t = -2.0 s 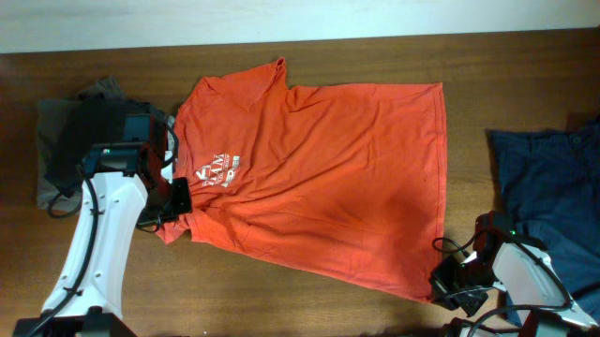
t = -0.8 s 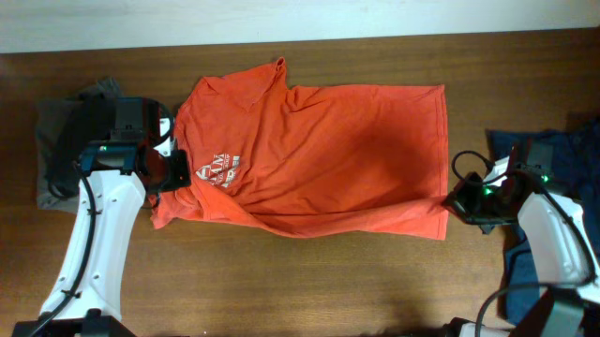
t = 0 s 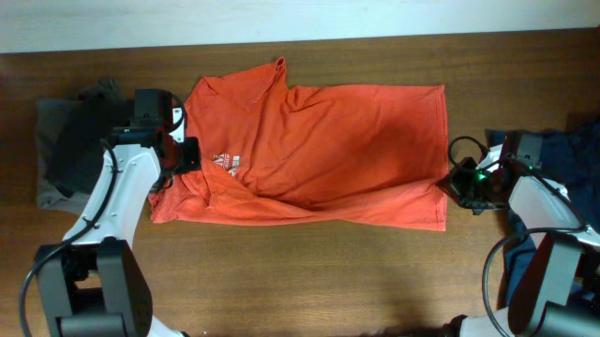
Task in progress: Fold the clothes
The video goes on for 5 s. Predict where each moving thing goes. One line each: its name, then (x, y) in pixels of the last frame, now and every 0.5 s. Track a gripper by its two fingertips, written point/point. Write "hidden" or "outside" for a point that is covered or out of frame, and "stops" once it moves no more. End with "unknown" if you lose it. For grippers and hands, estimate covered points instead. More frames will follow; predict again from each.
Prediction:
robot's left gripper: (185, 161)/(185, 161) (175, 148)/(175, 148) (169, 145)/(169, 145) (156, 148)/(182, 142) (192, 156)/(217, 156) (203, 179)/(225, 185) (214, 196)/(214, 196) (215, 149)/(215, 149) (234, 145)/(234, 145) (229, 143)/(252, 149) (225, 153)/(249, 159)
robot's right gripper: (440, 183)/(440, 183) (441, 181)/(442, 181) (442, 186)/(442, 187) (438, 177)/(447, 188) (404, 175)/(416, 181) (408, 178)/(422, 184) (409, 179)/(423, 186) (409, 179)/(423, 185) (410, 179)/(423, 185) (408, 185)/(422, 192) (398, 196)/(412, 201)

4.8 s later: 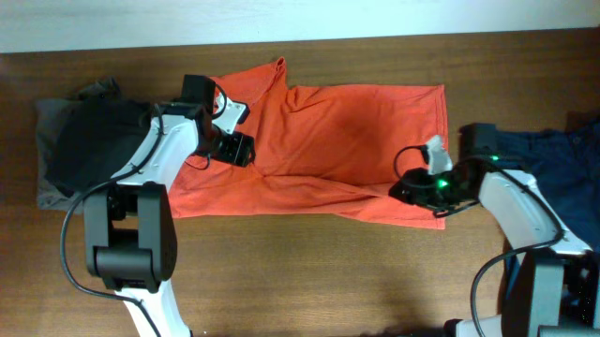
robot's left gripper: (226, 149)/(253, 156) (222, 176)/(245, 180) (220, 190)/(243, 194) (220, 189)/(242, 194) (219, 188)/(242, 193) (216, 173)/(241, 178) (214, 155)/(244, 162) (217, 143)/(244, 158) (227, 149)/(232, 151) (204, 148)/(204, 148) (192, 141)/(213, 144)
robot's right gripper: (390, 194)/(405, 198) (412, 198)/(428, 205) (407, 191)/(418, 197) (422, 177)/(422, 177) (424, 173)/(438, 182) (434, 206)/(446, 214) (439, 226)/(440, 226) (440, 231)/(441, 231) (441, 231)/(441, 231) (445, 238)/(446, 238) (445, 239)/(451, 243)

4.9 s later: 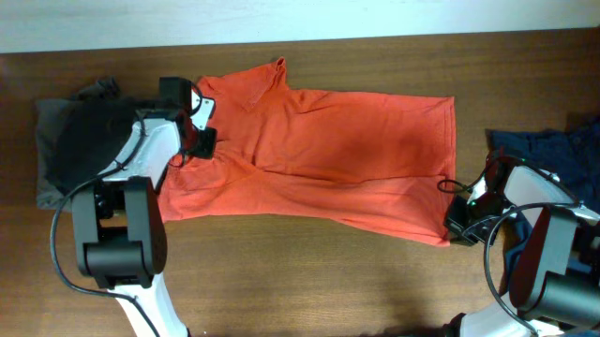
robot's left gripper: (196, 145)/(210, 147) (187, 166)/(210, 167) (174, 213)/(196, 206) (187, 212)/(187, 212) (187, 212)/(187, 212) (183, 214)/(183, 214) (173, 208)/(180, 205) (170, 182)/(184, 177) (210, 99)/(225, 98) (251, 113)/(267, 107) (244, 109)/(261, 103)
robot's right gripper: (446, 239)/(448, 241) (446, 223)/(456, 230) (444, 201)/(459, 211) (443, 196)/(458, 205) (440, 198)/(442, 199) (455, 213)/(456, 213) (450, 207)/(460, 213) (458, 169)/(473, 176) (462, 118)/(486, 130) (460, 130)/(484, 142) (462, 132)/(484, 143)

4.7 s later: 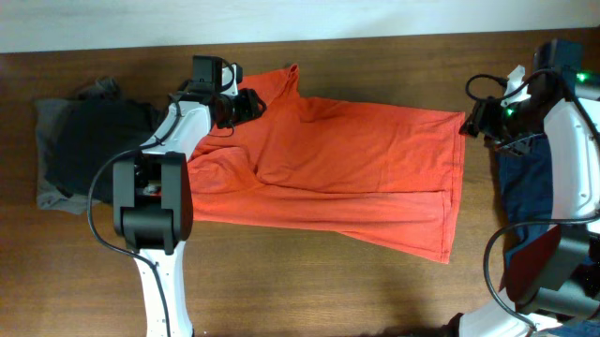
orange t-shirt: (316, 165) (316, 165) (316, 165) (316, 165) (316, 165) (317, 169) (317, 170) (317, 171) (317, 173) (315, 178) (312, 187)
robot's left gripper: (249, 111)/(265, 105) (245, 104)/(261, 98) (259, 106)/(260, 106) (257, 83)/(257, 83) (241, 85)/(241, 85) (218, 100)/(218, 100) (209, 105)/(209, 105) (209, 110)/(209, 110) (209, 111)/(209, 111) (186, 113)/(186, 113) (179, 126)/(179, 126)
robot's right gripper: (460, 131)/(484, 143) (462, 132)/(484, 143) (462, 134)/(483, 144) (463, 135)/(484, 145) (463, 136)/(485, 146) (464, 117)/(489, 126) (456, 98)/(479, 105) (450, 110)/(470, 115) (458, 121)/(458, 121) (461, 133)/(461, 133) (467, 160)/(468, 160)

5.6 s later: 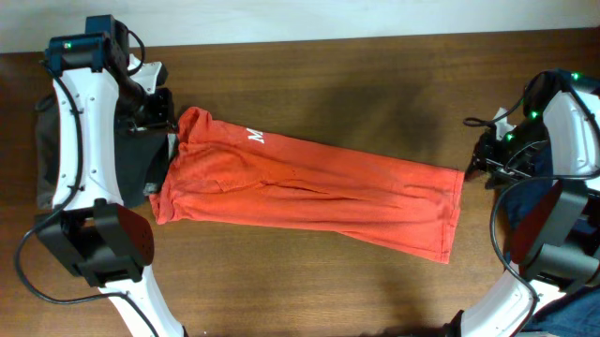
orange t-shirt: (308, 189) (308, 189) (307, 189) (308, 188) (338, 184) (309, 183) (301, 183) stops
robot's left gripper: (162, 133)/(178, 131) (158, 134)/(181, 130) (157, 124)/(181, 121) stops
robot's right gripper: (466, 179)/(485, 187) (450, 184)/(475, 194) (441, 209)/(460, 219) (441, 223)/(442, 223) (484, 182)/(484, 183) (356, 172)/(357, 172) (316, 175)/(335, 173) (364, 179)/(364, 179) (311, 133)/(312, 133) (350, 162)/(359, 165) (305, 140)/(306, 139)

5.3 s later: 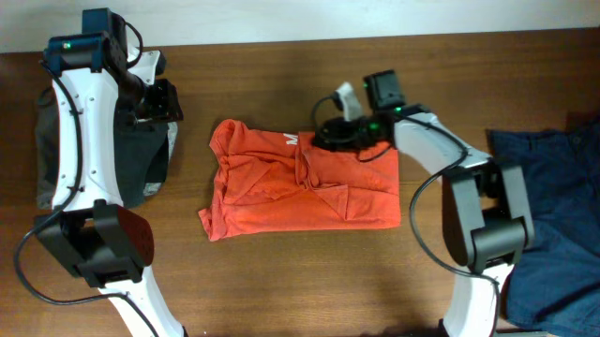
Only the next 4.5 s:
orange t-shirt: (301, 183) (301, 183) (301, 183) (301, 183) (303, 183) (286, 176) (265, 170) (279, 181) stops
robot's left gripper: (158, 121)/(182, 118) (160, 127)/(186, 123) (161, 139)/(188, 133) (206, 176)/(233, 166) (242, 179)/(262, 172) (228, 174)/(229, 173) (274, 159)/(281, 160) (267, 137)/(288, 144) (242, 164)/(242, 164) (328, 160)/(328, 160)
robot's right gripper: (314, 142)/(324, 143) (337, 196)/(341, 196) (330, 186)/(334, 184) (384, 158)/(397, 162) stops

